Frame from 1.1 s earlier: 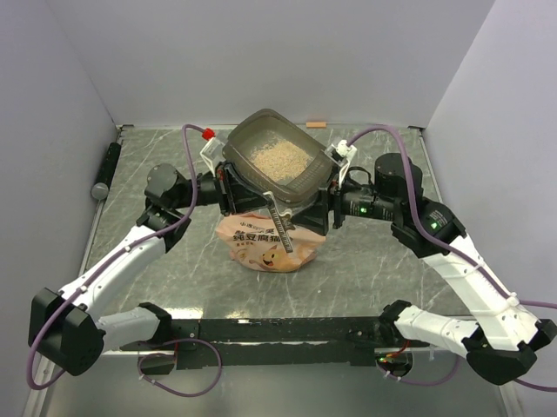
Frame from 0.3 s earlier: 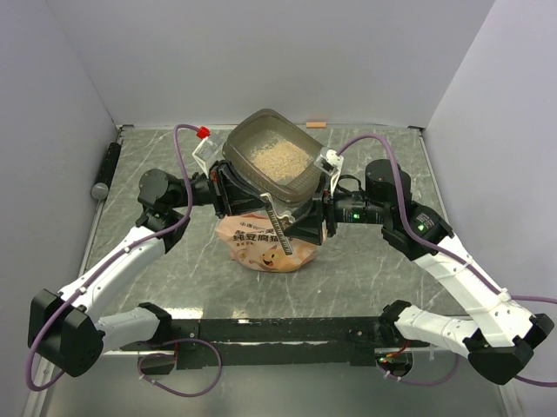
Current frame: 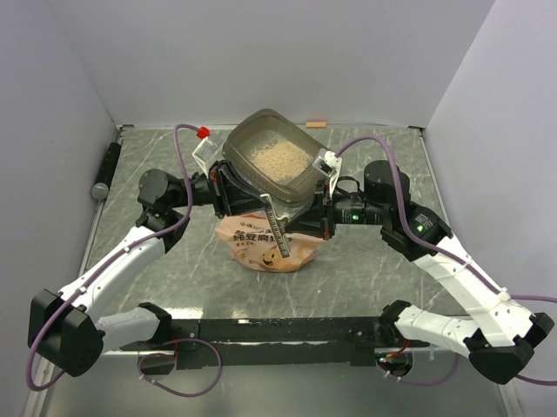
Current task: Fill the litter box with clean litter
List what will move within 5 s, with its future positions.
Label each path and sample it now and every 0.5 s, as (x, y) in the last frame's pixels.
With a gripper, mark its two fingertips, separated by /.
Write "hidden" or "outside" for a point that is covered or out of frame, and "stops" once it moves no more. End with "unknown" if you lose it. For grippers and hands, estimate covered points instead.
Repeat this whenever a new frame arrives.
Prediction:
long beige bag clip: (277, 225) (294, 215) (304, 214) (304, 218) (292, 220) (280, 220) (279, 223) (285, 234) (288, 236) (287, 241) (288, 244)
robot's left gripper: (272, 203)/(272, 204) (265, 202)/(267, 215) (250, 227)/(255, 236) (250, 232)/(255, 241) (252, 237)/(253, 238) (252, 238)/(252, 238) (252, 238)/(252, 238) (251, 237)/(251, 237) stops
robot's right gripper: (285, 225)/(285, 225) (303, 217)/(303, 217) (314, 216)/(314, 216) (314, 220)/(314, 220) (301, 220)/(301, 220) (288, 219)/(288, 219) (287, 219)/(287, 219) (292, 233)/(292, 233) (296, 232)/(296, 232) (295, 240)/(295, 240) (292, 244)/(292, 244)

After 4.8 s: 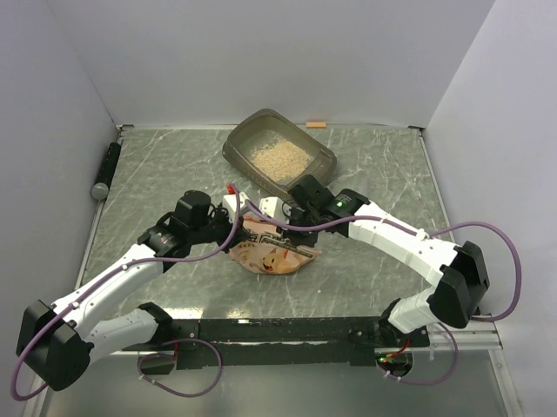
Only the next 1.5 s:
robot's left gripper: (249, 234)/(249, 235) (247, 233)/(247, 233) (246, 232)/(247, 233) (234, 188)/(255, 212)
robot's right gripper: (294, 243)/(294, 243) (291, 254)/(295, 236) (296, 235)/(311, 206) (302, 199)/(331, 180)

